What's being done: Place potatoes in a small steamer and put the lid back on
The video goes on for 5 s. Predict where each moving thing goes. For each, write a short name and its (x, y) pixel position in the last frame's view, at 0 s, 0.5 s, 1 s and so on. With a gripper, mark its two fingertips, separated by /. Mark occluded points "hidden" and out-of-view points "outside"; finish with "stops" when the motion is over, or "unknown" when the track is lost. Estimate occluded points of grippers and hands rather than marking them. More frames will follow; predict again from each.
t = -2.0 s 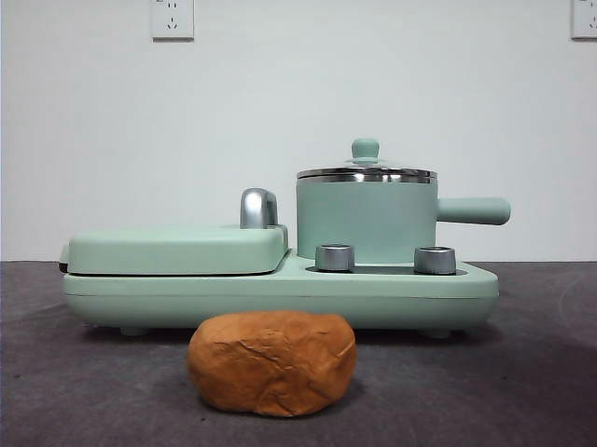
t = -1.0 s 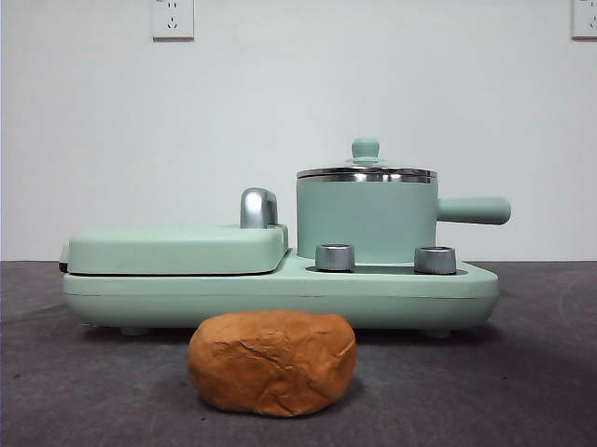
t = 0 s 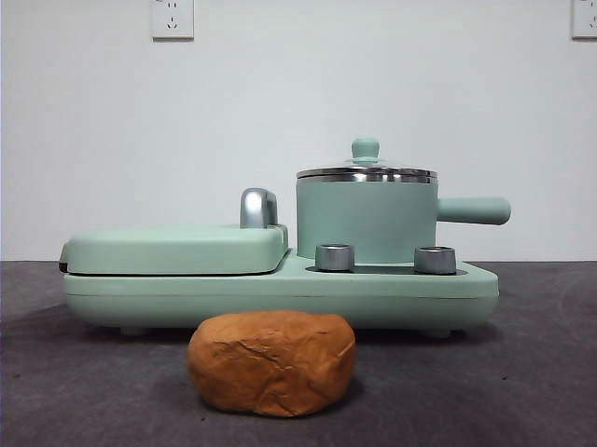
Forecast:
glass lid with green knob: (367, 165) (367, 165) (367, 165) (367, 165) (367, 165) (367, 165) (367, 165) (367, 165) (367, 160) (356, 94) (301, 46)
left gripper: outside (97, 3)/(121, 0) (138, 3)/(164, 1) (228, 30)/(255, 21) (310, 94)/(339, 86) (351, 127)/(379, 121) (357, 151)/(384, 145) (359, 153)/(381, 148) (359, 147)/(381, 143) (345, 76)/(368, 68) (294, 22)/(318, 13)
right gripper: outside (531, 29)/(548, 30) (530, 30)/(551, 31) (530, 29)/(551, 31) (528, 25)/(551, 28) (527, 20)/(549, 23) (526, 19)/(548, 22) (526, 19)/(548, 22) (526, 19)/(548, 22) (526, 19)/(548, 22) (519, 16)/(541, 20)

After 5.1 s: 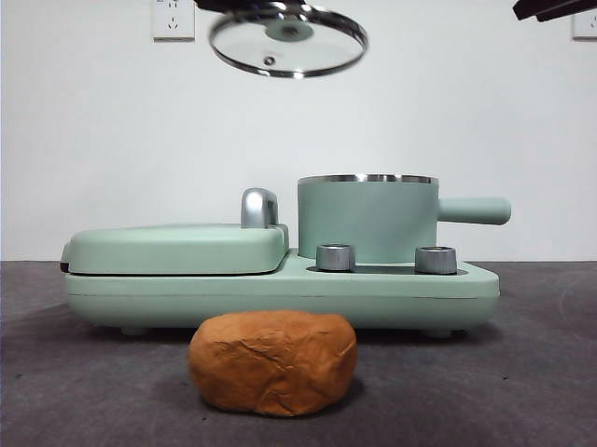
glass lid with green knob: (288, 39) (200, 59) (68, 55) (9, 43) (0, 48) stops
orange-brown potato: (271, 363) (271, 363) (271, 363) (271, 363) (270, 364) (277, 312) (313, 213) (360, 107) (354, 177) hidden hidden
left gripper: (282, 14)/(306, 5) (197, 31)/(227, 21) (78, 26)/(111, 16) outside outside outside outside outside outside outside outside
right gripper: (517, 16)/(539, 20) (496, 29)/(516, 34) (405, 98)/(421, 106) (305, 228)/(319, 228) (271, 337)/(294, 322) (280, 309)/(304, 297) (313, 204)/(342, 196) (353, 98)/(391, 92) (346, 174)/(375, 165) (353, 196)/(376, 187) (353, 95)/(389, 99)

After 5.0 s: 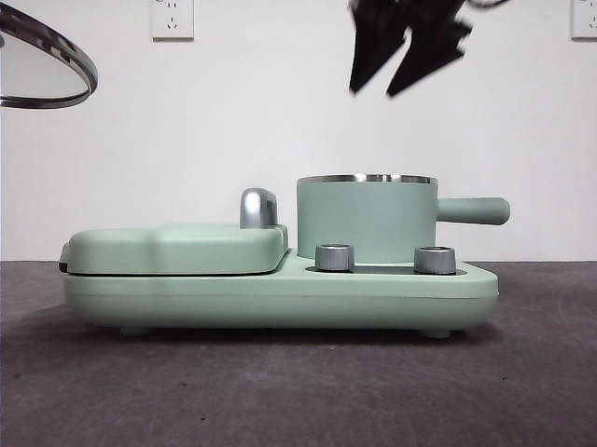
glass lid with green knob: (0, 47) (0, 47) (14, 48) (143, 72) (256, 96) (323, 121) (350, 142) (363, 159) (366, 160) stops
left gripper: outside outside outside (137, 42)/(166, 31) (248, 72)/(272, 62) (314, 103)/(338, 95) (342, 128)/(364, 121) (355, 149)/(377, 144) (358, 150)/(380, 146) (360, 153)/(382, 148) (356, 155)/(383, 151)
right gripper: (353, 91)/(390, 95) (436, 66)/(477, 74) (524, 53)/(566, 68) (559, 74)/(595, 82) (561, 75)/(595, 84) (561, 75)/(595, 84) (561, 76)/(595, 84) stops

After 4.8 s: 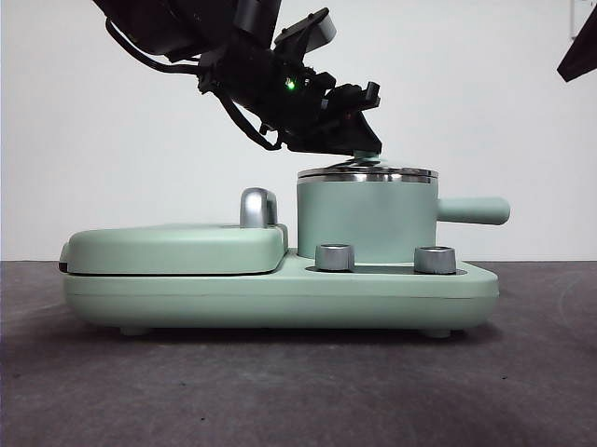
left gripper: (359, 154)/(382, 150) (351, 158)/(386, 153) (318, 119)/(357, 107) (223, 93)/(258, 73) (53, 90)/(94, 66) outside outside outside outside outside outside
right gripper: (562, 77)/(595, 86) (566, 83)/(595, 91) (567, 85)/(595, 93) (567, 85)/(595, 93) (567, 85)/(595, 93) (570, 85)/(595, 92) (578, 80)/(591, 84) (578, 77)/(589, 81) stops

